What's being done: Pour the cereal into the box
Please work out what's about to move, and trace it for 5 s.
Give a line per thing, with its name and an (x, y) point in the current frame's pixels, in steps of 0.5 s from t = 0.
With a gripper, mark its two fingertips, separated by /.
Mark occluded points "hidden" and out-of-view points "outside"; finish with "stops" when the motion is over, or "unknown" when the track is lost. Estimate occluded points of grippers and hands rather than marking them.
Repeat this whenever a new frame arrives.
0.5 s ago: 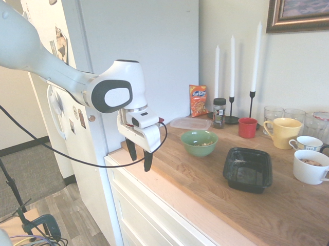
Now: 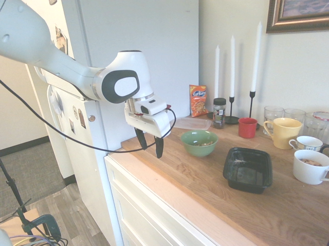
green bowl: (199, 143) (199, 143) (199, 143) (199, 143) (199, 143) (200, 143) (203, 145) (202, 140) (205, 128) (220, 128) (228, 133)
cereal: (202, 147) (202, 147) (202, 147) (202, 147) (202, 147) (203, 147) (206, 148) (203, 144) (204, 132) (218, 133) (225, 139)
gripper: (160, 156)/(146, 149) (183, 138)/(168, 134) (197, 136)/(183, 136) (202, 144)/(189, 147) (201, 144)/(189, 147) (197, 147)/(190, 149) (195, 149)/(193, 149) (193, 142)/(191, 142) (195, 127)/(194, 127) (210, 125)/(208, 125) (215, 126)/(213, 125)

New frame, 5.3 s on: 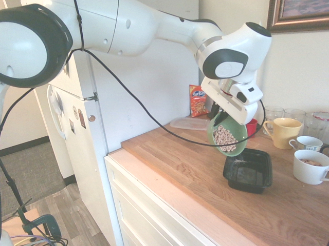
green bowl: (227, 134) (230, 139) (231, 141) (232, 137) (233, 135) (233, 135) (234, 134) (228, 129) (212, 126) (198, 130) (188, 139)
cereal: (225, 138) (229, 145) (235, 160) (240, 168) (243, 172) stops
gripper: (216, 124)/(214, 122) (221, 126)/(219, 124) (223, 127)/(222, 124) (226, 121)/(225, 118) (226, 118)/(225, 115) (229, 119)/(228, 116) (228, 121)/(227, 118) (217, 123)/(216, 122) (204, 125)/(202, 125) (185, 130)/(184, 131) (181, 140)/(180, 141)

